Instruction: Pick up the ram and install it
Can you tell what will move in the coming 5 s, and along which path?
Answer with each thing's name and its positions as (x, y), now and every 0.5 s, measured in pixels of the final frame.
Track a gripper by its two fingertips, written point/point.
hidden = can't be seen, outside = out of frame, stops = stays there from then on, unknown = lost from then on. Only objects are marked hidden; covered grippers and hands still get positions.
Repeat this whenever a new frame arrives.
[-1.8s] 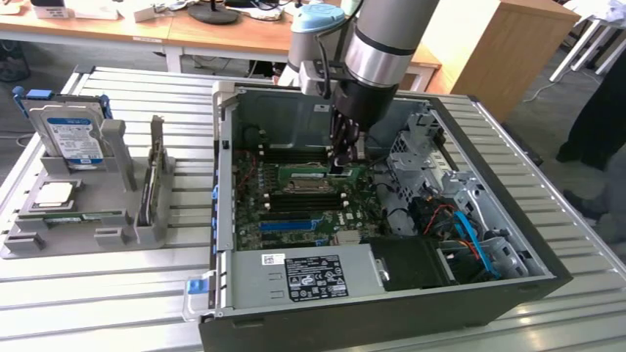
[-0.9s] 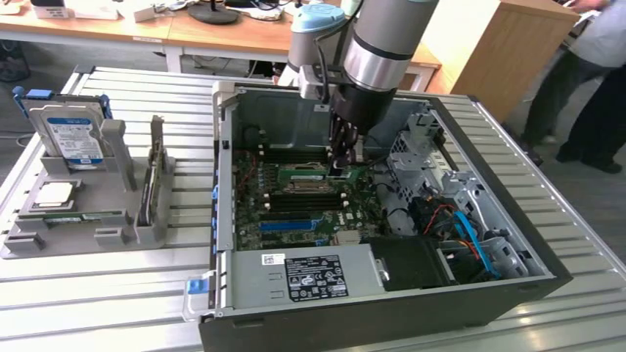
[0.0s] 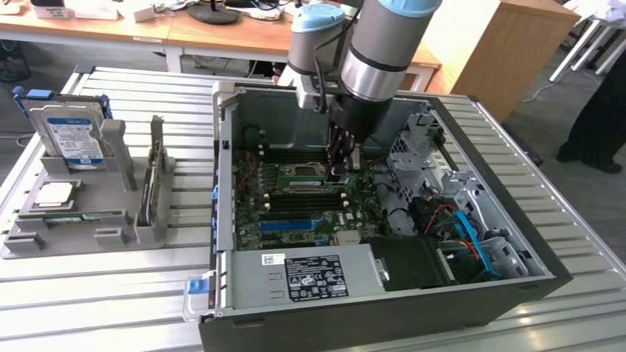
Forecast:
black robot gripper: (333, 181)/(333, 177) (331, 185)/(331, 181) (331, 187)/(331, 183) (331, 187)/(331, 183) (331, 187)/(331, 183) (331, 188)/(331, 184) (329, 190)/(329, 186) stops

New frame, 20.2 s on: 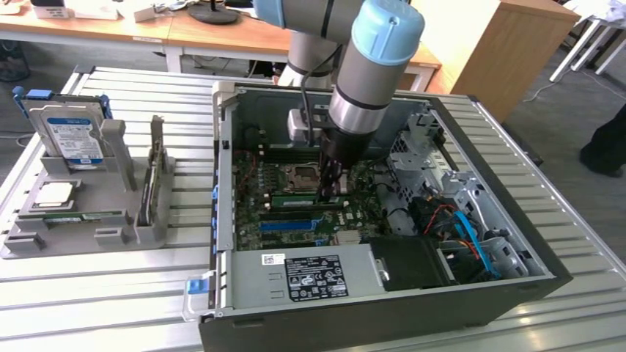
black robot gripper: (324, 201)/(324, 198) (324, 202)/(324, 198) (324, 203)/(324, 198) (325, 204)/(323, 196) (326, 206)/(322, 193) (328, 207)/(321, 189) (328, 206)/(321, 189) (328, 202)/(321, 185) (329, 197)/(322, 181) (331, 192)/(324, 176) (333, 187)/(325, 171)

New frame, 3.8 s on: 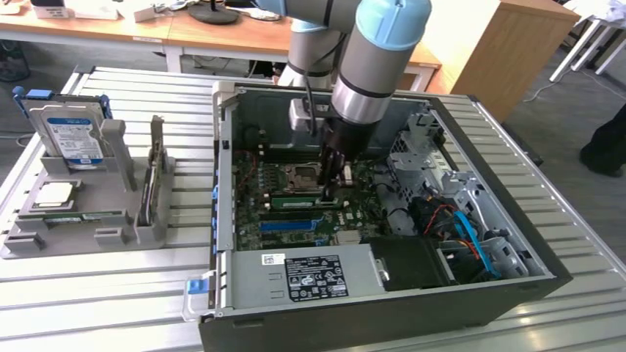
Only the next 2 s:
black robot gripper: (329, 199)/(322, 183) (330, 194)/(323, 178) (332, 189)/(325, 173) (334, 183)/(326, 167) (335, 178)/(327, 162)

